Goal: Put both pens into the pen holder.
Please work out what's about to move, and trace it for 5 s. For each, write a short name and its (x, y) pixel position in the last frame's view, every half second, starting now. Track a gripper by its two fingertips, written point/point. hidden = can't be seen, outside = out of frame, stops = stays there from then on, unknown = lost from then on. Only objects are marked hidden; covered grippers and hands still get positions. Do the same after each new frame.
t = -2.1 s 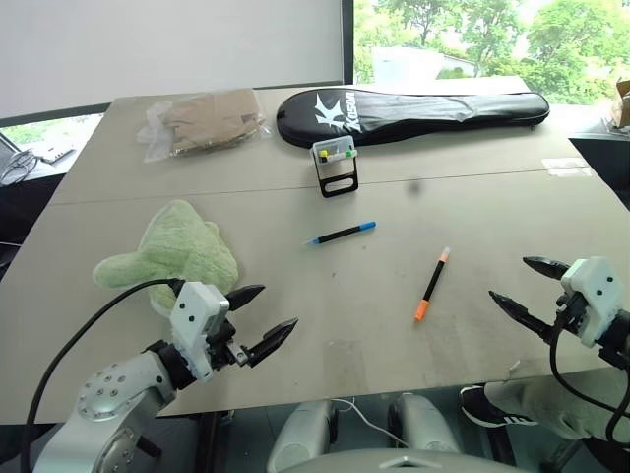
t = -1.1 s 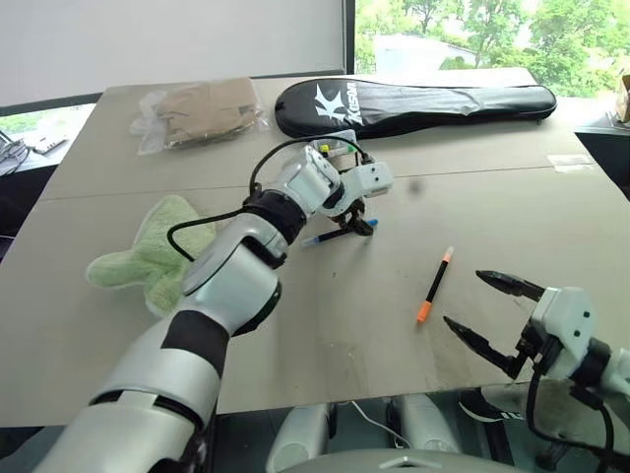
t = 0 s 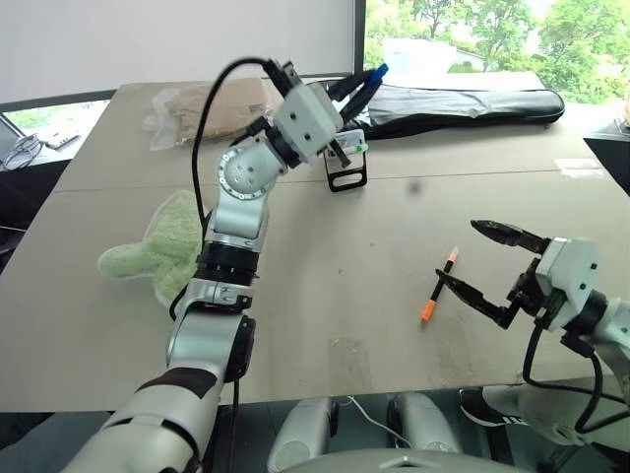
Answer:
black pen with blue cap: (358, 103) (359, 128) (359, 136) hidden (342, 152) stops
black pen with orange cap: (433, 284) (433, 284) (433, 284) (433, 284) (433, 284) (439, 286) (444, 288) (451, 292) (456, 294) stops
left gripper: (376, 71)/(382, 81) (379, 101)/(384, 110) (382, 119)/(389, 131) (394, 157)/(413, 177) (413, 202)/(444, 228) (424, 237)/(445, 257) (436, 265)/(447, 280) (449, 265)/(454, 279) (456, 260)/(462, 277) (451, 248)/(463, 269) (375, 225)/(385, 260)
right gripper: (471, 223)/(436, 270) (486, 203)/(444, 247) (502, 202)/(456, 244) (514, 232)/(471, 272) (537, 270)/(496, 312) (540, 275)/(497, 315) (544, 281)/(499, 320) (547, 292)/(503, 331) (536, 288)/(494, 325) (508, 276)/(469, 301) (466, 276)/(438, 288)

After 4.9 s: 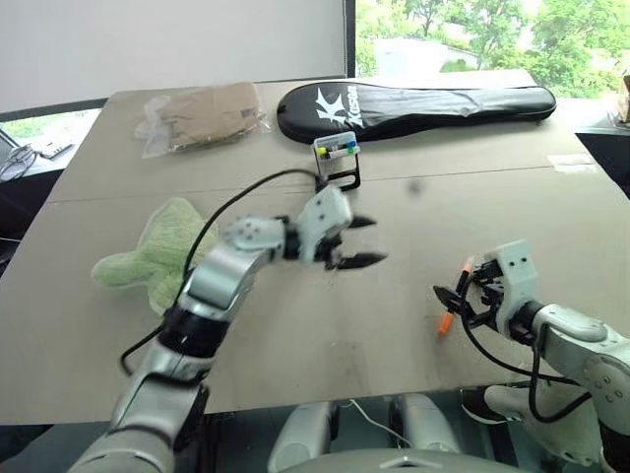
black pen with orange cap: (456, 294) (461, 298) (447, 297) (457, 297) (465, 298) (471, 302) (434, 266) (397, 240) (357, 165) (344, 144) hidden
left gripper: (377, 222)/(388, 256) (365, 237)/(375, 276) (379, 232)/(396, 248) (374, 243)/(388, 265) (369, 266)/(373, 308) (366, 261)/(370, 302) (379, 231)/(392, 244) (384, 202)/(397, 205) (356, 142)/(368, 147) (353, 124)/(365, 138) (344, 135)/(364, 163)
right gripper: (467, 276)/(433, 287) (465, 277)/(456, 292) (476, 277)/(466, 283) (456, 276)/(426, 287) (466, 280)/(441, 289) (467, 291)/(461, 296) (431, 255)/(424, 260) (405, 239)/(393, 249) (433, 215)/(405, 245) (463, 180)/(430, 212) (475, 191)/(441, 221)

